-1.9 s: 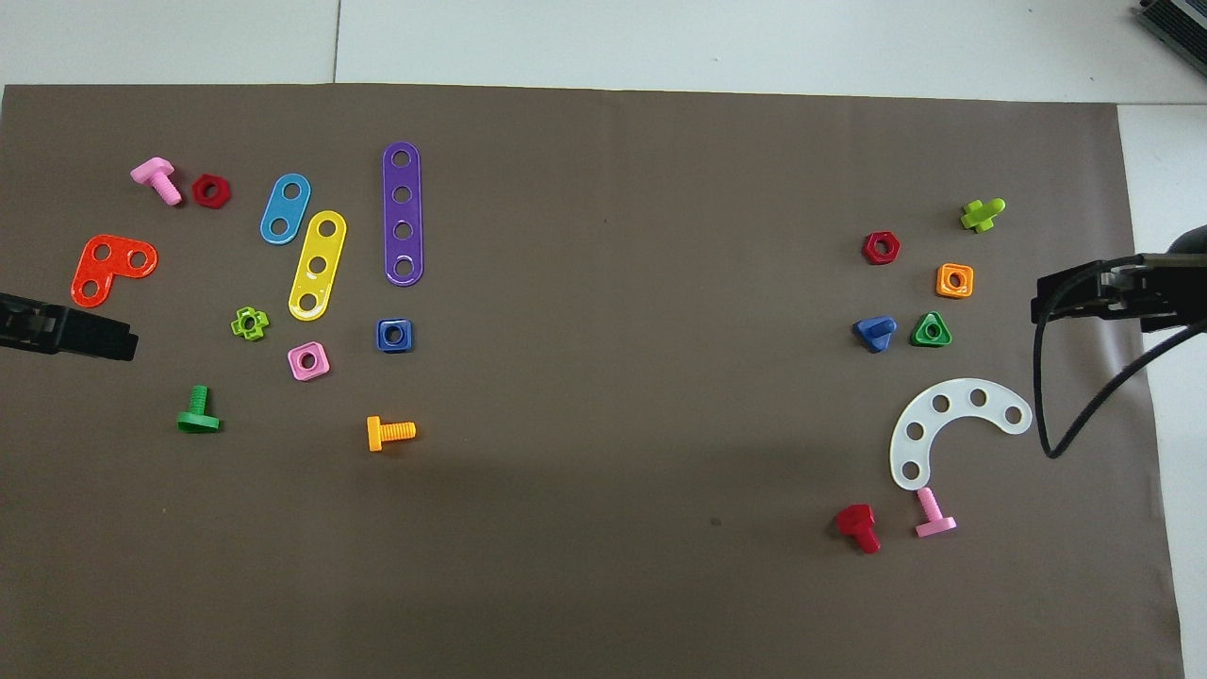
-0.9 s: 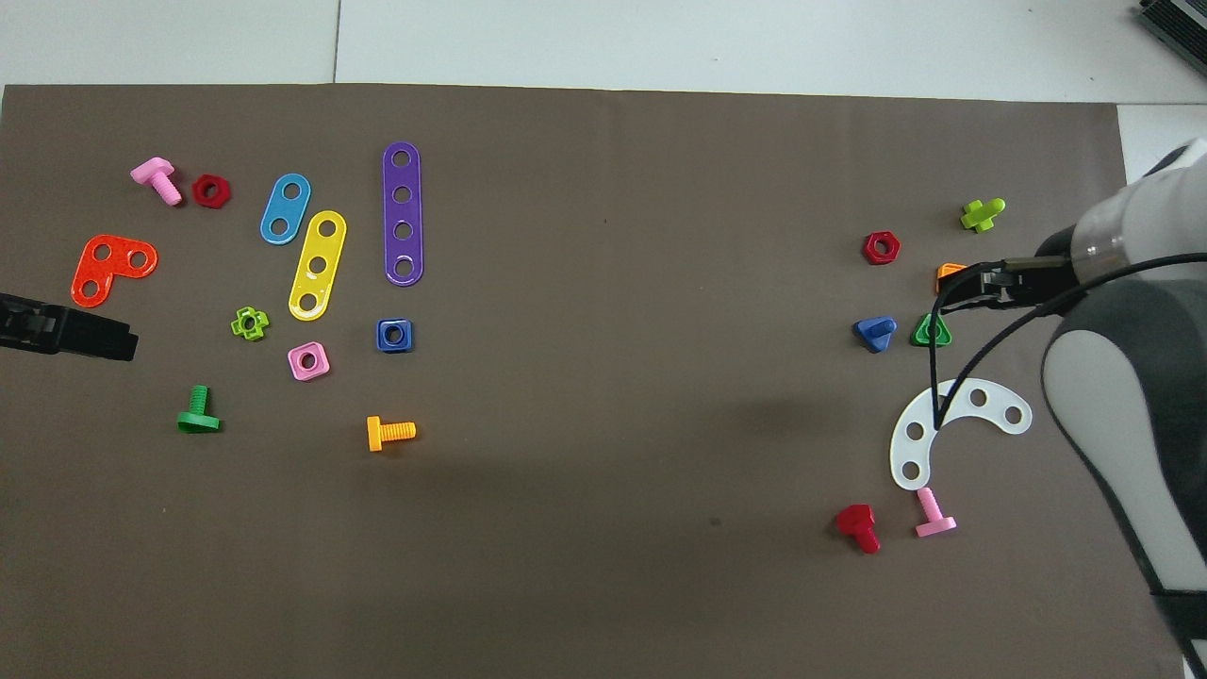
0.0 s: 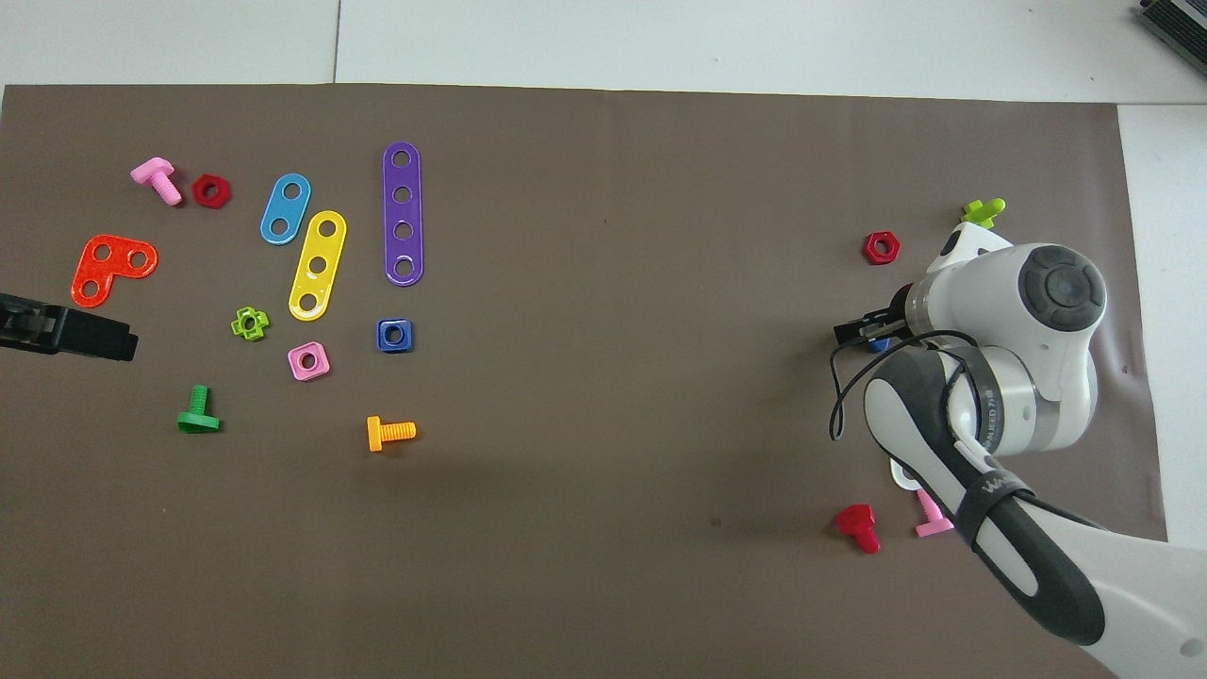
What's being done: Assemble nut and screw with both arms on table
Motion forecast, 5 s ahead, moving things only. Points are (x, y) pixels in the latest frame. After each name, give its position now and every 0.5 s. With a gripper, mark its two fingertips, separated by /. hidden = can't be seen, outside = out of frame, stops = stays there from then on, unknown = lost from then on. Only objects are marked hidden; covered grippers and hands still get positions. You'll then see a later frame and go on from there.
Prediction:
blue screw with triangular head: (873, 334) (873, 334) (874, 332) (877, 327) (819, 312) (762, 300) hidden hidden hidden hidden (549, 383)
robot's right gripper: (906, 312)/(846, 331) (897, 317)/(862, 330) (893, 319)/(866, 330) (885, 323)/(872, 327) (869, 275)/(854, 277) (685, 321)/(669, 320) (585, 352)/(571, 349) (561, 366)/(547, 364) (563, 379)/(539, 376) (638, 336)/(567, 316) (856, 269)/(772, 248)

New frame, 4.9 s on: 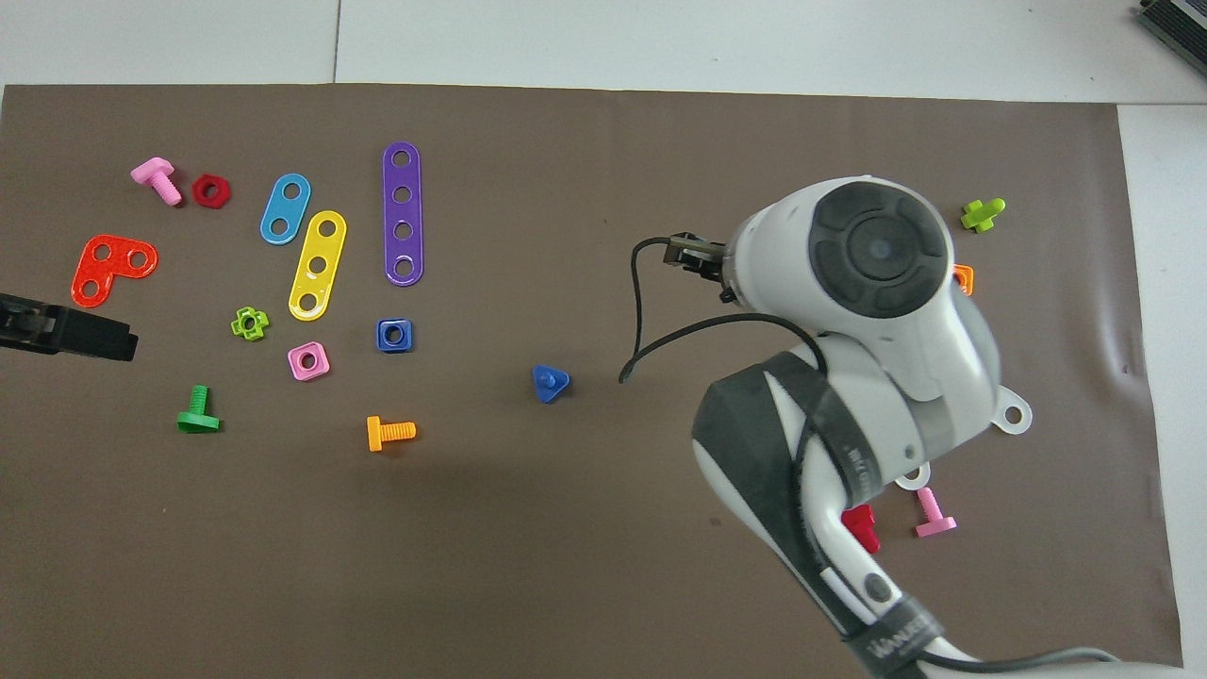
blue square nut: (394, 336) (394, 336) (394, 336) (394, 336) (394, 336) (394, 336) (394, 336) (394, 336) (404, 318) (413, 300) hidden
robot's left gripper: (120, 344)/(12, 329) (138, 326)/(31, 311) (246, 322)/(152, 306) (348, 306)/(269, 299) (392, 310)/(321, 306) (417, 318)/(352, 317) (413, 330)/(366, 329) (412, 331)/(367, 330) (405, 320)/(373, 320) (429, 295)/(395, 295) (515, 323)/(480, 324)
robot's right gripper: (785, 283)/(705, 259) (1057, 295)/(959, 280) (1170, 336)/(1068, 322) (1205, 335)/(1092, 322) (1172, 349)/(1064, 339) stops

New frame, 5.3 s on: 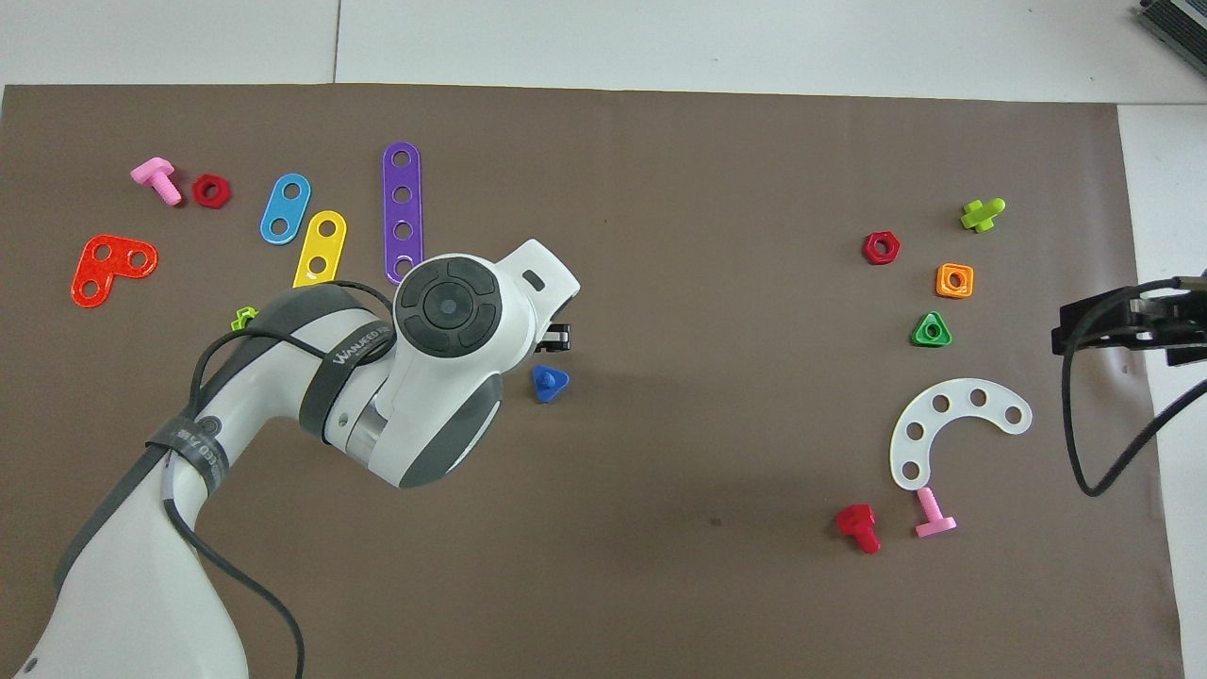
robot's left gripper: (531, 338)/(496, 338) (542, 346)/(506, 346) (547, 363)/(513, 362) (548, 368)/(514, 366) (555, 371)/(522, 370) (557, 372)/(524, 371) (556, 376)/(523, 376) (569, 374)/(512, 374) (570, 372)/(501, 371) (491, 351)/(414, 348) (371, 343)/(287, 336)

